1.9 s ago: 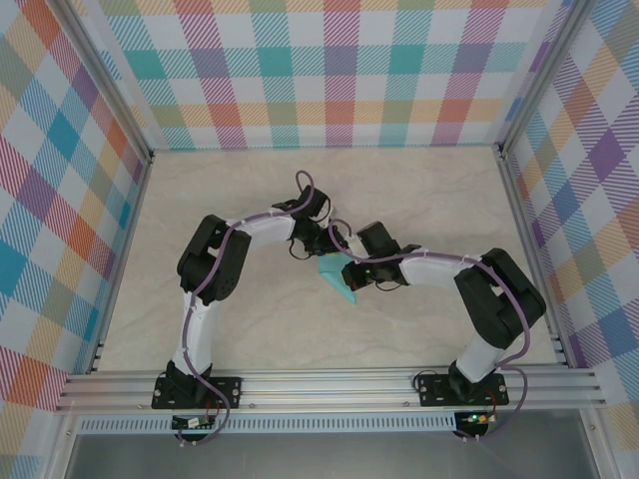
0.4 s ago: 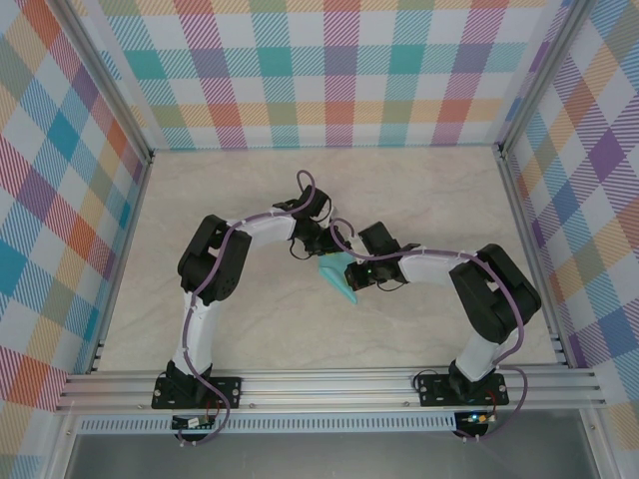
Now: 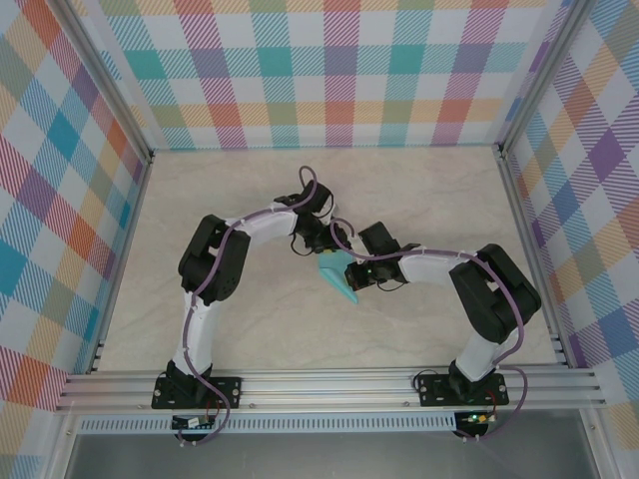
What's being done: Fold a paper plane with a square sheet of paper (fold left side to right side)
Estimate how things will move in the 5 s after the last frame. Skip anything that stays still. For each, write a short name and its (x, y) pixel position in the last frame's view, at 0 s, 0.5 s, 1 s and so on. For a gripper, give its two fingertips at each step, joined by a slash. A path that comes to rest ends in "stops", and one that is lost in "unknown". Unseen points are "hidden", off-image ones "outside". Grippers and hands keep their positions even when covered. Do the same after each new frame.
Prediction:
robot's left gripper: (335, 250)/(344, 248) (315, 242)/(317, 242) (337, 267)/(338, 267) (336, 273)/(338, 273) (332, 278)/(333, 278) stops
robot's right gripper: (349, 278)/(349, 278) (349, 278)/(349, 278) (348, 279)/(349, 279) (348, 279)/(348, 279) (348, 279)/(349, 278) (342, 270)/(351, 268) (338, 294)/(346, 294) (339, 296)/(346, 297) (341, 299)/(348, 300) (350, 309)/(356, 309) (351, 298)/(351, 298)

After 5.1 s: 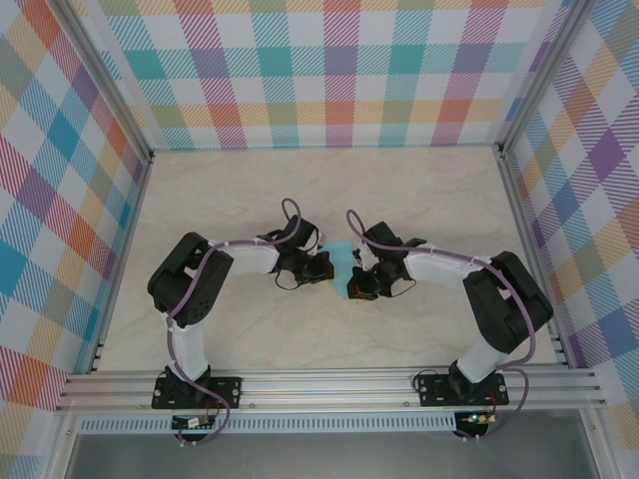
robot's left gripper: (333, 278)/(333, 278) (331, 278)/(333, 277) (335, 286)/(335, 286) (342, 292)/(342, 292) (341, 290)/(341, 290) (331, 282)/(331, 282) (318, 271)/(318, 271) (306, 263)/(306, 263) (290, 266)/(300, 260) (312, 262)/(321, 256) (322, 253)/(326, 249)
robot's right gripper: (349, 298)/(349, 298) (351, 300)/(351, 300) (351, 300)/(351, 300) (351, 300)/(351, 300) (351, 300)/(351, 300) (349, 296)/(349, 296) (348, 294)/(348, 294) (349, 295)/(349, 295) (354, 283)/(366, 282) (348, 290)/(362, 285) (329, 291)/(343, 282)

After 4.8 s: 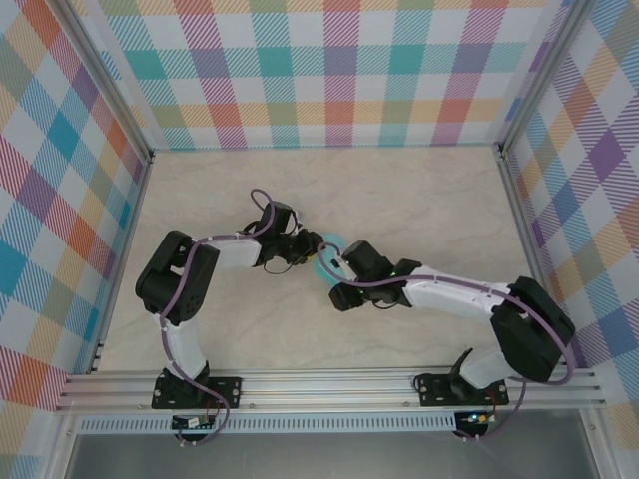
robot's left gripper: (321, 252)/(326, 248) (321, 253)/(326, 249) (323, 250)/(328, 244) (314, 242)/(323, 234) (290, 251)/(301, 242) (310, 273)/(318, 268) (326, 271)/(335, 266) stops
robot's right gripper: (336, 297)/(350, 289) (333, 288)/(347, 278) (335, 287)/(347, 279) (341, 283)/(344, 281) (336, 289)/(338, 288) (339, 291)/(341, 291) (340, 292)/(343, 291) (340, 292)/(343, 292) (338, 290)/(344, 291) (347, 272)/(354, 274) (340, 271)/(345, 274)

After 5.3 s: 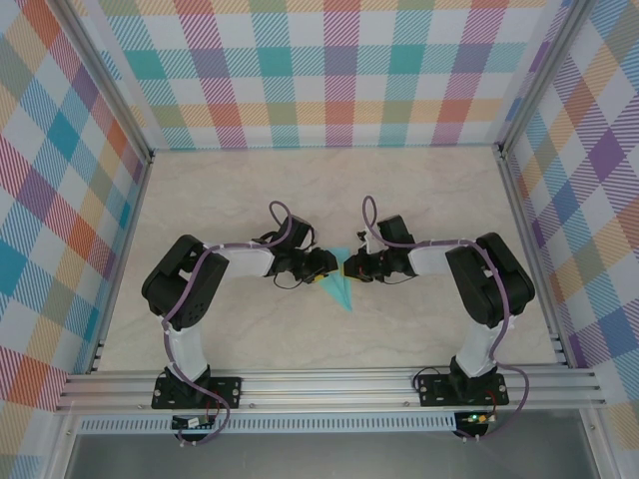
robot's left gripper: (328, 275)/(337, 270) (328, 275)/(337, 270) (328, 275)/(337, 270) (331, 268)/(337, 265) (342, 260)/(345, 258) (337, 266)/(340, 265) stops
robot's right gripper: (341, 273)/(342, 274) (347, 274)/(347, 274) (348, 275)/(348, 275) (348, 276)/(348, 276) (348, 276)/(348, 276) (347, 276)/(348, 276) (347, 262)/(353, 263) (338, 289)/(342, 291) (337, 297)/(342, 299) (338, 300)/(343, 301) (339, 302)/(345, 303)

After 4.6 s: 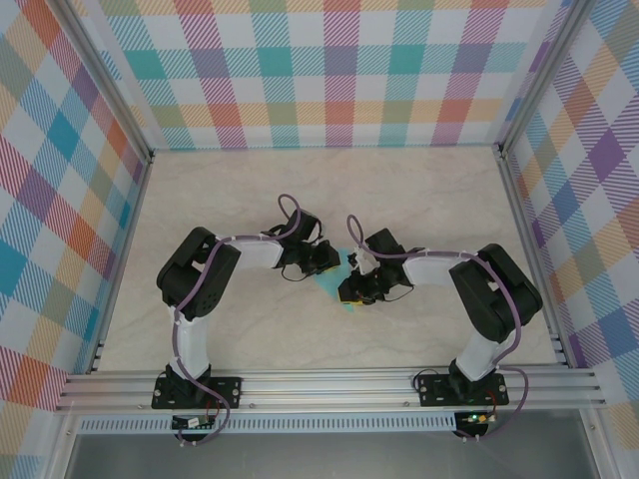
robot's left gripper: (336, 267)/(339, 265) (336, 267)/(339, 265) (337, 268)/(340, 267) (338, 269)/(341, 268) (338, 269)/(341, 268) (338, 269)/(341, 268) (338, 269)/(341, 268) (338, 269)/(341, 268) (338, 269)/(341, 268) (332, 261)/(335, 260) (313, 244)/(316, 242)
robot's right gripper: (338, 301)/(343, 302) (339, 302)/(345, 303) (342, 307)/(347, 308) (341, 311)/(346, 311) (343, 317)/(348, 318) (340, 308)/(345, 310) (341, 315)/(346, 316) (342, 299)/(343, 299) (345, 301)/(345, 301) stops

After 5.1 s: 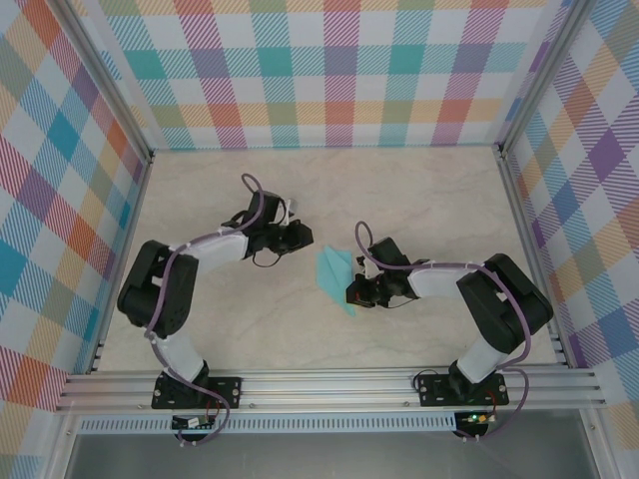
turquoise paper sheet: (336, 276) (337, 278) (337, 278) (338, 278) (338, 278) (339, 279) (340, 280) (340, 280) (342, 260) (344, 239) (344, 231)
robot's left gripper: (312, 242)/(314, 241) (341, 277)/(343, 277) (347, 282)/(349, 282) (348, 284)/(348, 283) (336, 267)/(336, 267) (326, 253)/(327, 252) (308, 232)/(318, 228) (328, 267)/(337, 263) (339, 263)/(342, 262) (342, 215)/(342, 215) (343, 206)/(343, 206)
robot's right gripper: (347, 302)/(347, 302) (347, 303)/(347, 303) (347, 303)/(347, 303) (348, 303)/(348, 303) (348, 303)/(348, 303) (348, 303)/(348, 303) (347, 279)/(364, 279) (363, 283)/(385, 281) (366, 280)/(393, 282) (377, 258)/(388, 266) (352, 261)/(358, 266)

